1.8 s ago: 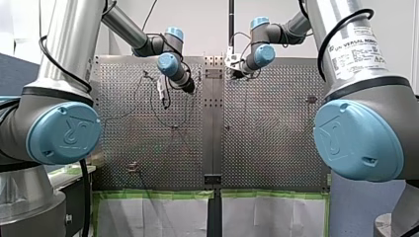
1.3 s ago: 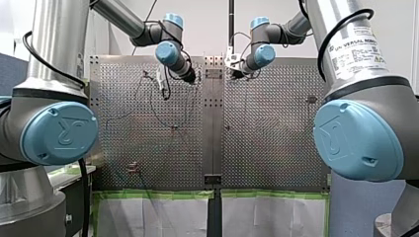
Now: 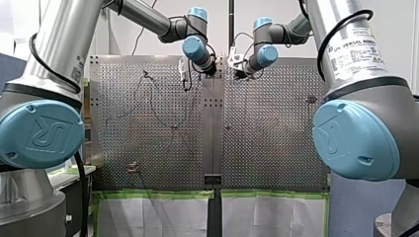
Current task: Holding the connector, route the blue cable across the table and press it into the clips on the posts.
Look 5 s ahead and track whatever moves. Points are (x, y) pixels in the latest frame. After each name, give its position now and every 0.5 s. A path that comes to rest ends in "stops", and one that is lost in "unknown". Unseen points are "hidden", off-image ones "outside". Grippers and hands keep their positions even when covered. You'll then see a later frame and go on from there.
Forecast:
blue cable with connector: (160, 107) (161, 107) (161, 107) (161, 107) (162, 108) (164, 110) (166, 111) (169, 112) (173, 113) stops
robot's left gripper: (213, 69) (219, 75) (218, 81) (216, 83) (214, 90) (215, 100) (215, 110) (217, 132) (219, 128) (219, 133) (219, 128)
robot's right gripper: (237, 75) (237, 75) (237, 75) (237, 75) (238, 86) (241, 99) (244, 111) (244, 115) (245, 128) (247, 127) (251, 128)

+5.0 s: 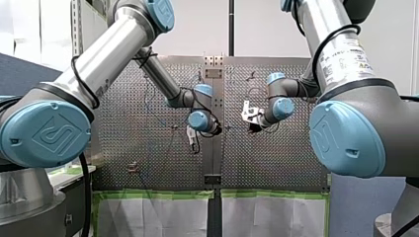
robot's left gripper: (219, 128) (217, 128) (215, 129) (216, 126) (226, 122) (238, 115) (247, 124) (248, 127) (248, 120) (247, 128) (248, 121)
robot's right gripper: (251, 128) (254, 127) (258, 125) (262, 125) (263, 120) (264, 120) (267, 119) (266, 119) (266, 119) (265, 119) (266, 113)

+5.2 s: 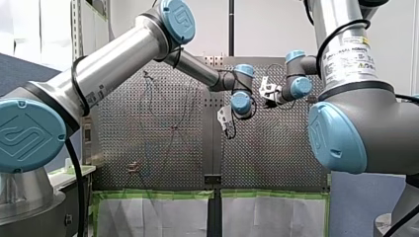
robot's left gripper: (247, 113) (249, 97) (250, 85) (249, 81) (243, 77) (243, 81) (240, 82) (244, 87) (243, 88) (247, 76) (240, 63)
robot's right gripper: (266, 105) (269, 83) (271, 76) (269, 71) (269, 71) (272, 73) stops

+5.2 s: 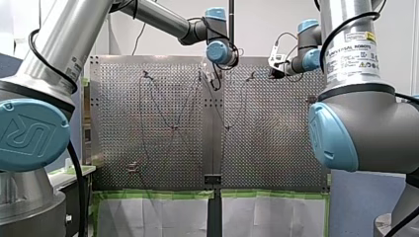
robot's left gripper: (234, 58) (230, 80) (231, 114) (225, 113) (220, 104) (218, 130) (206, 154) (183, 165) (177, 170) stops

